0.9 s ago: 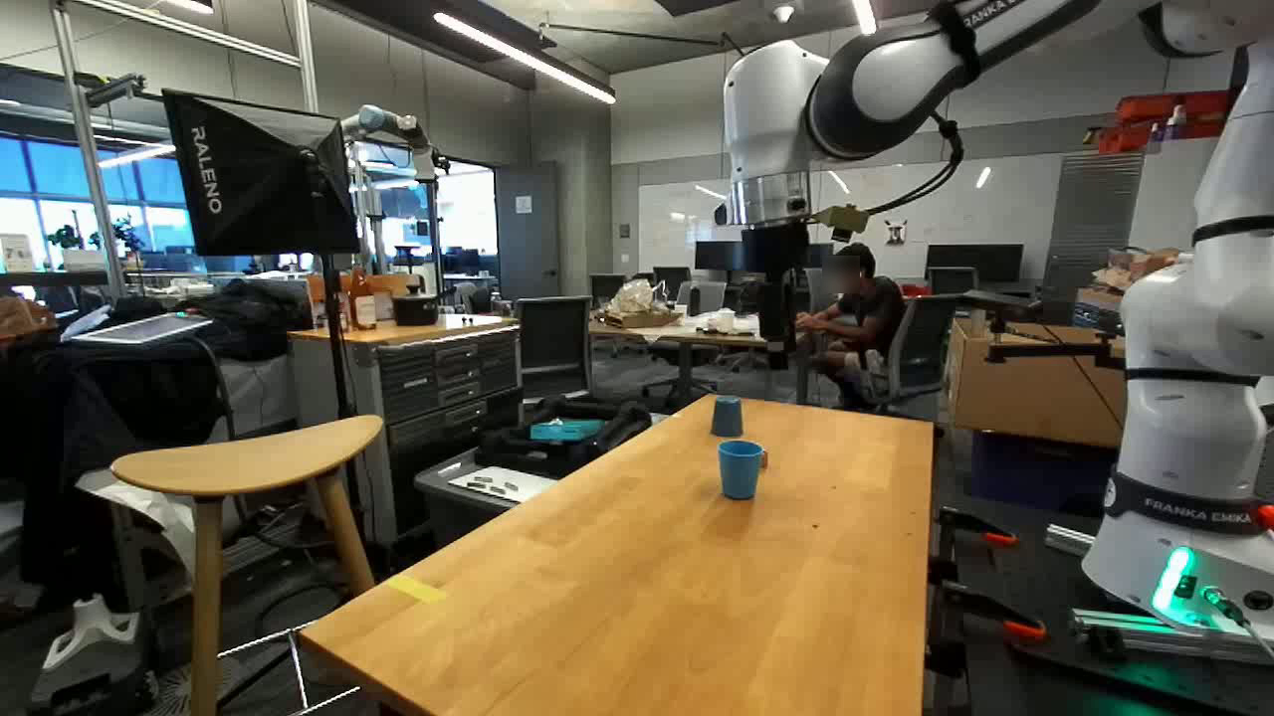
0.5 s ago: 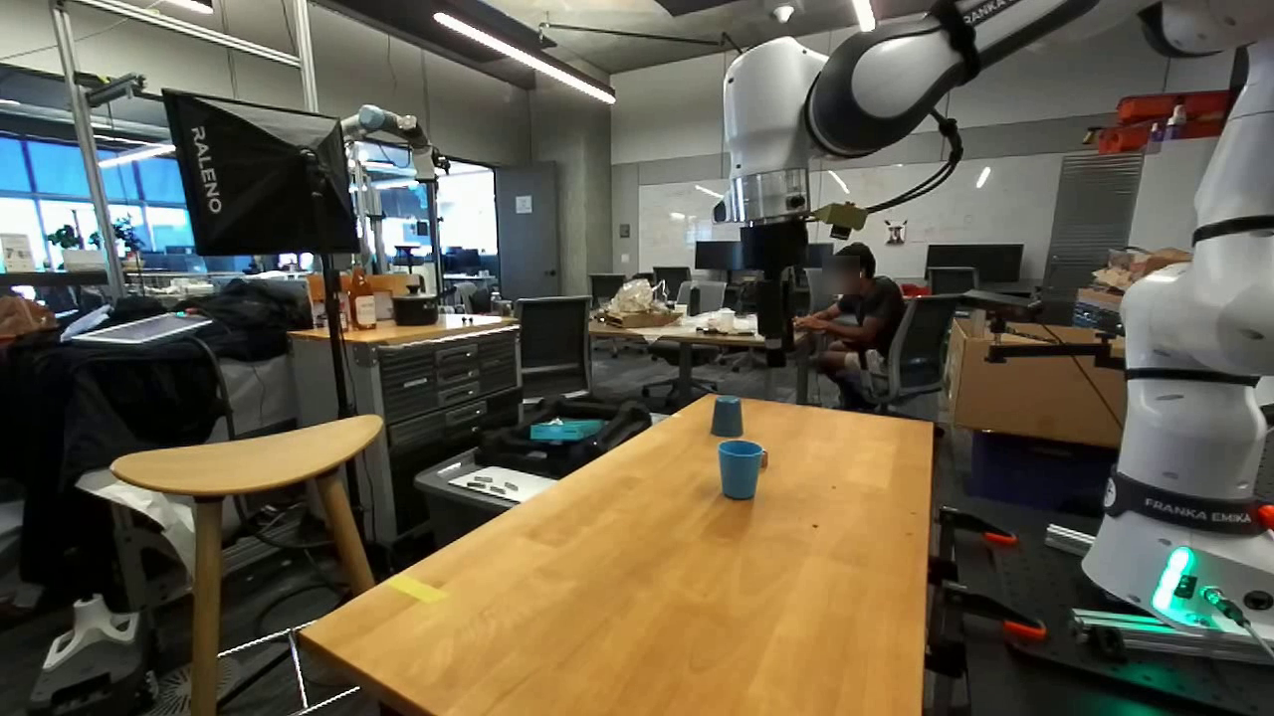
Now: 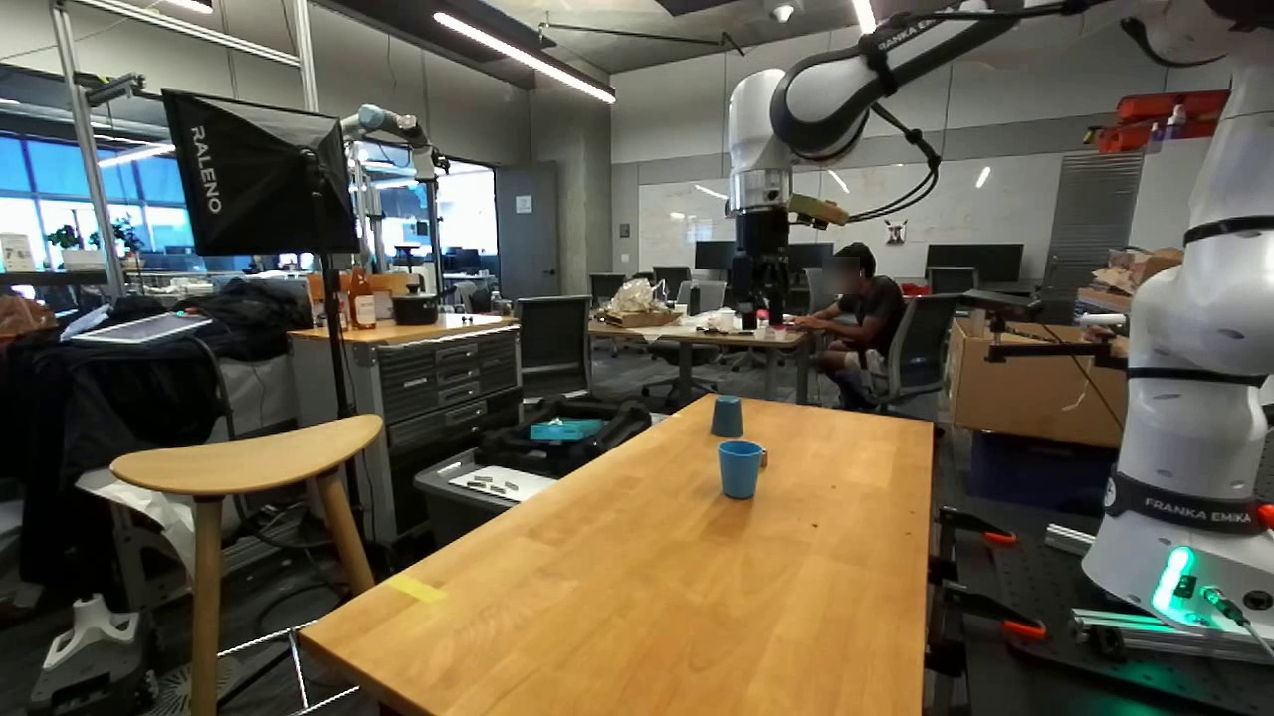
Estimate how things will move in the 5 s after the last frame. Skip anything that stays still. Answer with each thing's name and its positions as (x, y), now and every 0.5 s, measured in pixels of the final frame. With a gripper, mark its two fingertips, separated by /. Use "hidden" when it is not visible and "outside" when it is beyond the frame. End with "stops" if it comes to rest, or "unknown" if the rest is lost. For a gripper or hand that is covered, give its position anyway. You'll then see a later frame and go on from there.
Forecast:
small orange-brown block: (758, 459) (758, 459) (758, 459) (758, 459) (758, 459) (754, 449) (745, 432) (737, 415) (740, 425) (742, 443) hidden
gripper: (775, 325)/(752, 331) (775, 330)/(743, 328) (771, 395)/(731, 399) (781, 431)/(739, 437) (780, 450)/(739, 456) (771, 462)/(752, 464) (763, 458)/(749, 459) (744, 423)/(729, 422) (753, 430)/(737, 430) (762, 450)/(737, 450) (744, 411)/(734, 411)

